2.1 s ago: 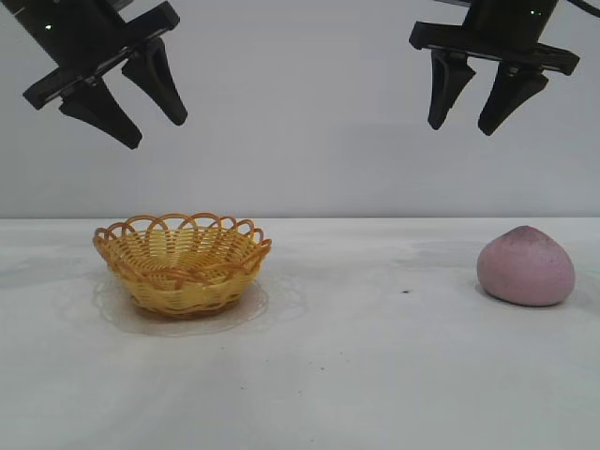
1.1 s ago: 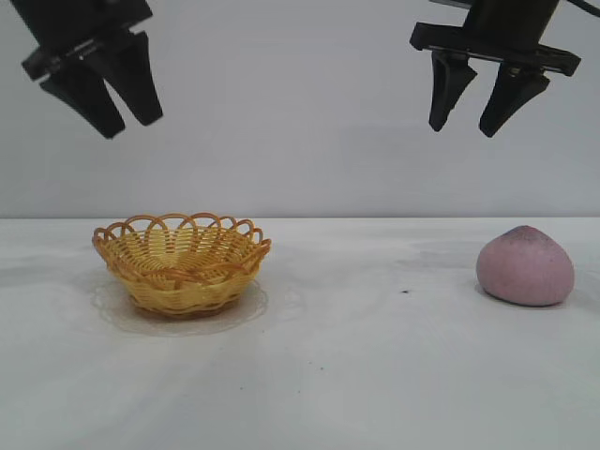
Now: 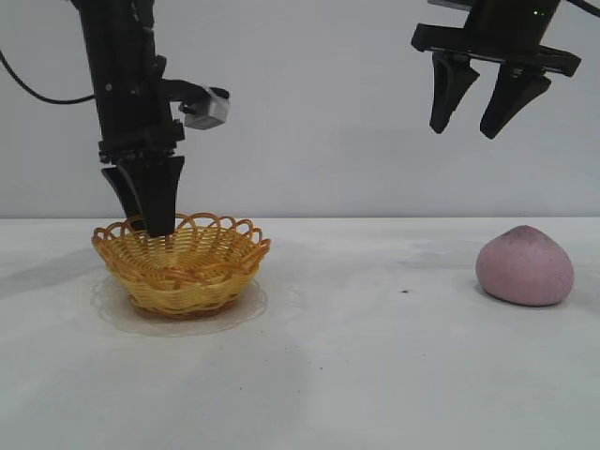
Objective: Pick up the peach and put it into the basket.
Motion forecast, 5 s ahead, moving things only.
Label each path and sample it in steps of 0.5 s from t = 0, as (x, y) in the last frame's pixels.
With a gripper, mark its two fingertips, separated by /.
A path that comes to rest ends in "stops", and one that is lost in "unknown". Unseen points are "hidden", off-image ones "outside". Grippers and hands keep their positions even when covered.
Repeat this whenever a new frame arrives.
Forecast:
yellow wicker basket: (182, 265) (196, 251) (231, 168) (259, 153) (288, 205) (317, 258) (322, 268) stops
robot's left gripper: (150, 237)/(160, 240) (177, 253)/(179, 253) (173, 136)/(173, 136) (176, 159)/(176, 159) (226, 228)/(226, 228) (236, 262)/(250, 254) (213, 248)/(259, 225) (65, 173)/(89, 178) outside outside outside

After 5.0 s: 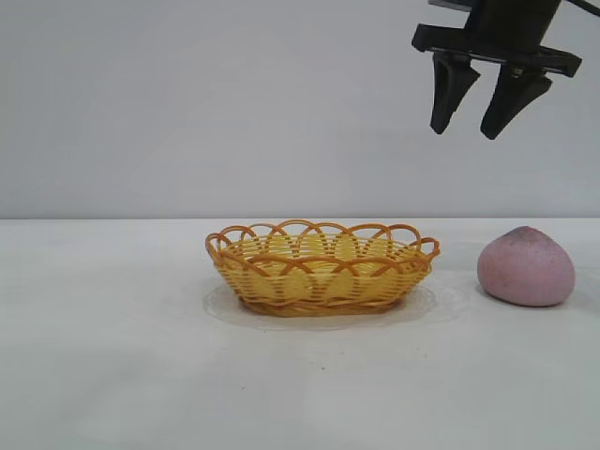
pink peach: (526, 267) (526, 267) (526, 267) (526, 267) (526, 267) (526, 268) (524, 272) (471, 199) (398, 146) (354, 180) (339, 221)
robot's right gripper: (442, 138)/(474, 142) (443, 138)/(475, 143) (445, 141)/(478, 145) (460, 148)/(493, 150) (483, 138)/(512, 140) (501, 167)/(533, 171) (510, 255)/(545, 259) (509, 228)/(509, 228) (390, 133)/(390, 133) (317, 199)/(317, 199) (301, 209)/(339, 213)

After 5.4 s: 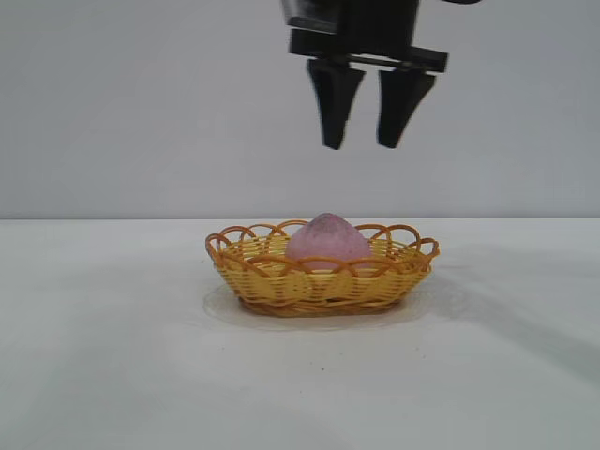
robot's right gripper: (338, 153)/(373, 154) (481, 149)/(518, 149) (562, 123)/outside outside outside stops

